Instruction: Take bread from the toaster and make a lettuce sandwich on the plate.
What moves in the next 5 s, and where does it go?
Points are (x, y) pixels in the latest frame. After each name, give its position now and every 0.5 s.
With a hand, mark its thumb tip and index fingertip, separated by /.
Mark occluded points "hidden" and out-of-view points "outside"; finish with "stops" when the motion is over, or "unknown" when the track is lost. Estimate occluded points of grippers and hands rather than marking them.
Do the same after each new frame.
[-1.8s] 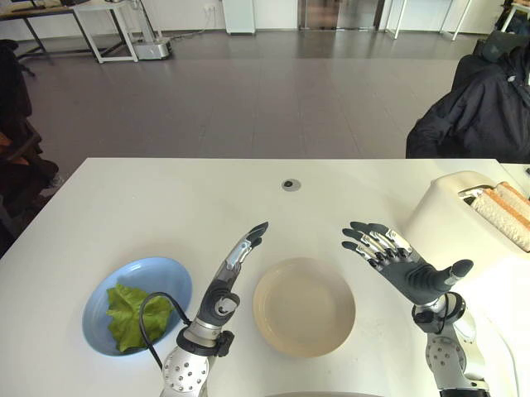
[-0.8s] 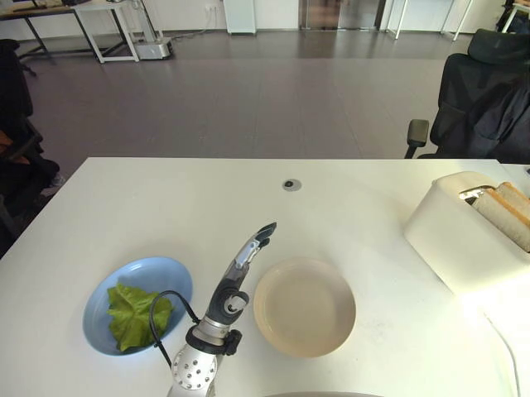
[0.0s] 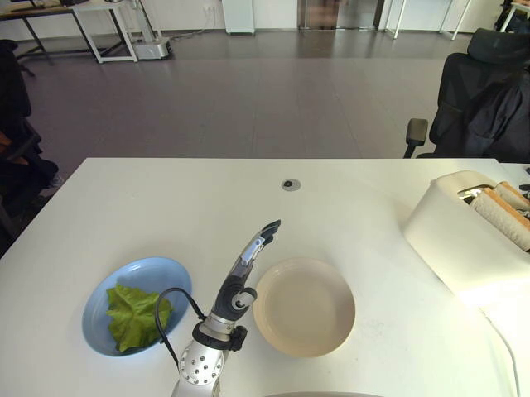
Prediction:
slice of white bread: (513, 210) (515, 193) (400, 195) (322, 264) (304, 304) (308, 308) (308, 308) (308, 308) (305, 308) stops
green lettuce leaf: (137, 316) (137, 316) (137, 316) (137, 316) (137, 316) (137, 317) (149, 297) (233, 288) (273, 297) (306, 304) (306, 304)
left robot hand: (253, 293)/(280, 221) (251, 293)/(277, 220) (180, 259)/(195, 200) (142, 291)/(141, 246) (119, 311)/(113, 271) (136, 312)/(135, 286) (148, 291)/(150, 273) (228, 280)/(234, 259) (283, 300)/(289, 267) (322, 311)/(329, 264) (294, 287)/(306, 228)
right robot hand: (523, 214)/(521, 188) outside (434, 199)/(418, 168) (341, 268)/(328, 248) (322, 334)/(293, 282) (325, 353)/(290, 285) (323, 349)/(289, 282) (338, 307)/(315, 246) (347, 293)/(328, 235) (378, 268)/(366, 212) (479, 216)/(486, 164)

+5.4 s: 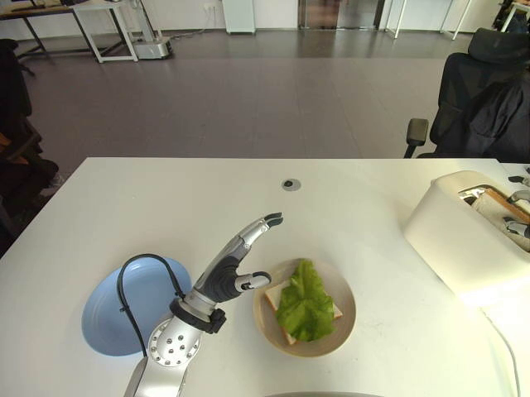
slice of white bread: (303, 308) (303, 308) (303, 308) (303, 308) (303, 308) (310, 311) (319, 315) (315, 311) (292, 279) (290, 267) (299, 231)
slice of white bread: (501, 223) (498, 220) (509, 170) (381, 245) (326, 290) (317, 297) (313, 299) (307, 298) (283, 267) (283, 257) (294, 220)
green lettuce leaf: (306, 304) (306, 304) (306, 304) (306, 304) (304, 304) (311, 308) (320, 312) (317, 307) (293, 276) (292, 263) (301, 227)
beige plate: (304, 307) (304, 307) (304, 307) (304, 307) (304, 307) (311, 309) (320, 313) (315, 308) (291, 277) (289, 265) (299, 227)
left robot hand: (270, 279)/(282, 219) (271, 281)/(282, 222) (259, 276)/(266, 216) (254, 284)/(258, 216) (264, 301)/(266, 229) (288, 343)/(302, 274) (314, 392)/(342, 325) (309, 383)/(333, 324) (286, 341)/(294, 291) (237, 308)/(243, 294) (272, 267)/(275, 257)
right robot hand: (505, 221)/(509, 199) (497, 216)/(500, 197) outside (371, 256)/(355, 239) (333, 274)/(321, 259) (314, 279)/(305, 265) (301, 280)/(294, 265) (306, 266)/(292, 248) (366, 238)/(342, 219) (365, 315)/(356, 305) (320, 274)/(316, 264)

